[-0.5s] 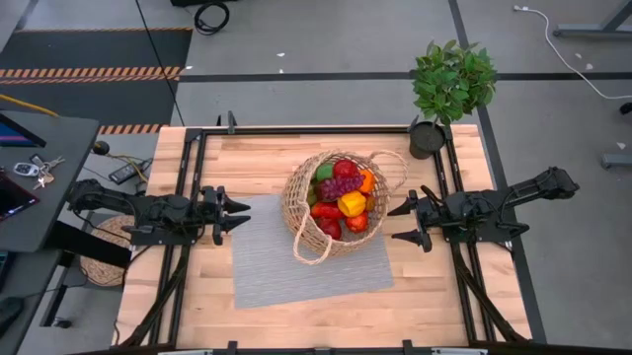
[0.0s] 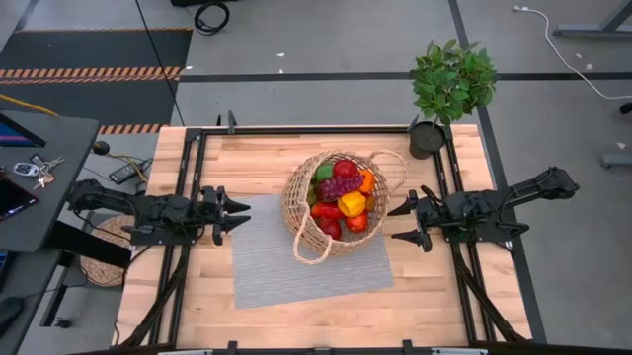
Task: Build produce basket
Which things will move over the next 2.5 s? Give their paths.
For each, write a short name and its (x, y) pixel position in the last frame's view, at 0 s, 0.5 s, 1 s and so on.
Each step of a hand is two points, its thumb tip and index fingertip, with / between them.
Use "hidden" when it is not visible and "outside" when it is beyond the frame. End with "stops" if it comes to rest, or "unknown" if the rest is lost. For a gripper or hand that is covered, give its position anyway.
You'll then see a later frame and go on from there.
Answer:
human hand: outside outside outside (0, 319)/(9, 312) (0, 305)/(9, 297) (0, 307)/(11, 301)

